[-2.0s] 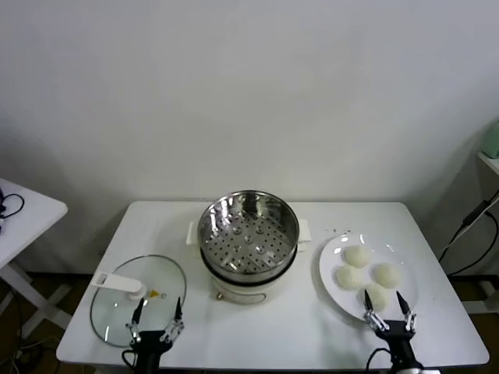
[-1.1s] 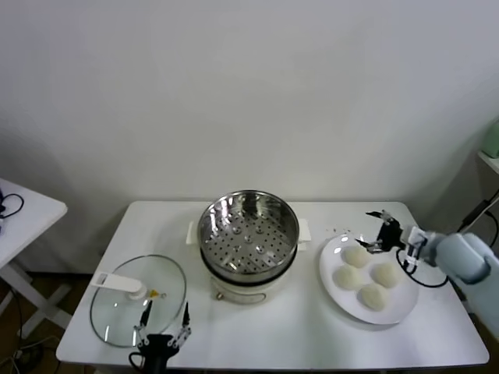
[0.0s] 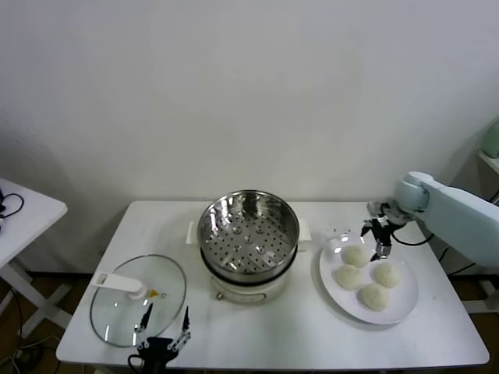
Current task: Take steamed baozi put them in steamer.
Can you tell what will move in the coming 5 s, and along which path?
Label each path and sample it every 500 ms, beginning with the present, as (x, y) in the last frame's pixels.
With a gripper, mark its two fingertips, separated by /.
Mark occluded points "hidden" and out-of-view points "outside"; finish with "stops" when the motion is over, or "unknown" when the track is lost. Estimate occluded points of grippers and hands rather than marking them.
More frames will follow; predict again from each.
white steamed baozi: (356, 256) (356, 256) (355, 255) (335, 242) (302, 221) (269, 199) (255, 203) (246, 214) stops
robot's left gripper: (153, 302)/(187, 305) (153, 304)/(187, 307) (153, 304)/(188, 308) (153, 308)/(187, 312) (150, 307)/(185, 311) (147, 304)/(182, 307) (147, 304)/(182, 308) (148, 305)/(183, 309) (149, 306)/(184, 311) (151, 308)/(186, 314) (154, 311)/(188, 317)
robot's right gripper: (360, 238)/(369, 263) (357, 244)/(366, 268) (356, 246)/(363, 265) (345, 219)/(355, 239) (300, 175)/(318, 192) (252, 188)/(275, 196) (243, 207)/(265, 211) (236, 210)/(259, 215) (241, 197)/(267, 207) (302, 185)/(320, 207) (339, 234)/(349, 260)

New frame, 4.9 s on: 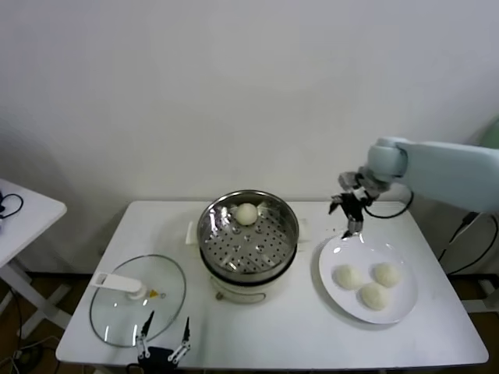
white steamed baozi: (348, 277) (348, 277) (348, 277) (347, 275) (344, 259) (315, 218) (254, 206) (228, 224) (225, 235) stops
robot's left gripper: (154, 310)/(188, 315) (153, 315)/(187, 321) (156, 316)/(189, 323) (156, 317)/(189, 324) (156, 318)/(189, 325) (157, 317)/(190, 324) (157, 313)/(190, 321) (157, 315)/(190, 323) (159, 316)/(192, 326) (159, 317)/(192, 327) (161, 320)/(193, 330)
robot's right gripper: (335, 224)/(346, 251) (342, 256)/(350, 283) (347, 263)/(355, 290) (345, 264)/(351, 285) (341, 244)/(348, 265) (307, 200)/(314, 222) (242, 196)/(248, 218) (225, 215)/(231, 236) (221, 225)/(227, 246) (235, 207)/(244, 234) (321, 214)/(337, 241)

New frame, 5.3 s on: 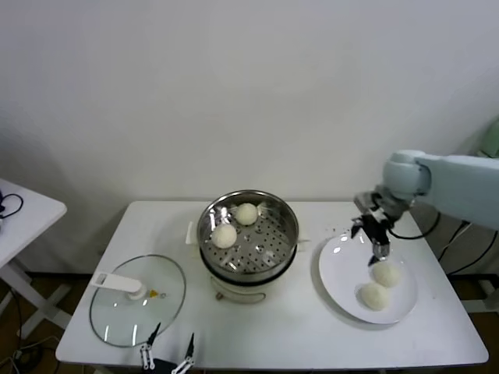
white steamed baozi: (375, 296) (375, 296) (375, 295) (374, 293) (373, 291) (341, 266) (308, 241) (279, 224) (264, 240) (249, 256) (246, 258)
robot's right gripper: (357, 244)/(373, 272) (373, 275)/(388, 304) (371, 283)/(385, 313) (368, 281)/(381, 308) (369, 281)/(379, 303) (355, 257)/(369, 276) (317, 210)/(338, 226) (258, 224)/(282, 232) (238, 249)/(260, 254) (237, 257)/(258, 261) (237, 249)/(269, 257)

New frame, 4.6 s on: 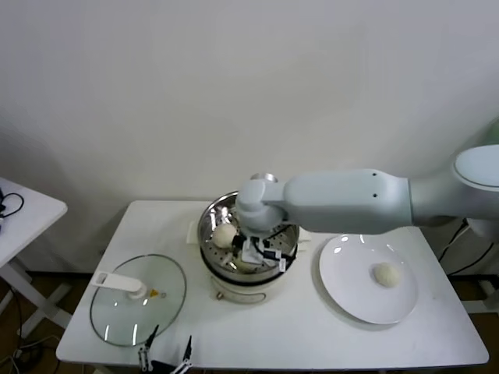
white steamed baozi: (386, 274) (386, 274) (386, 274) (386, 274) (386, 274) (386, 274) (378, 265) (343, 234) (307, 203) (287, 222) (276, 231)
robot's right gripper: (236, 257)/(258, 261) (244, 241)/(275, 250) (318, 220)/(343, 243) (371, 246)/(387, 272) (385, 258)/(397, 284) (386, 262)/(396, 285) (384, 260)/(391, 276) (359, 217)/(367, 234) (309, 195)/(317, 214) (282, 211)/(289, 230) (276, 224)/(283, 243)

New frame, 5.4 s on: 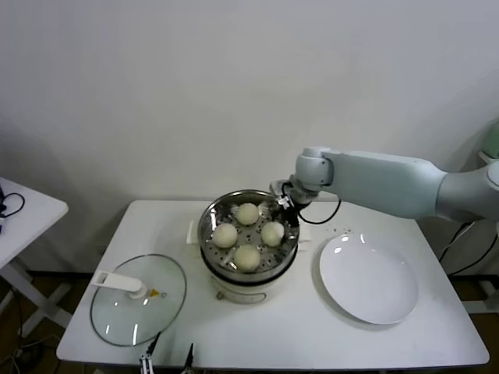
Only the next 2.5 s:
robot's right gripper: (274, 222)/(282, 243) (277, 210)/(286, 237) (273, 172)/(272, 202) (297, 166)/(282, 195) (327, 196)/(301, 218) (355, 259)/(326, 272)

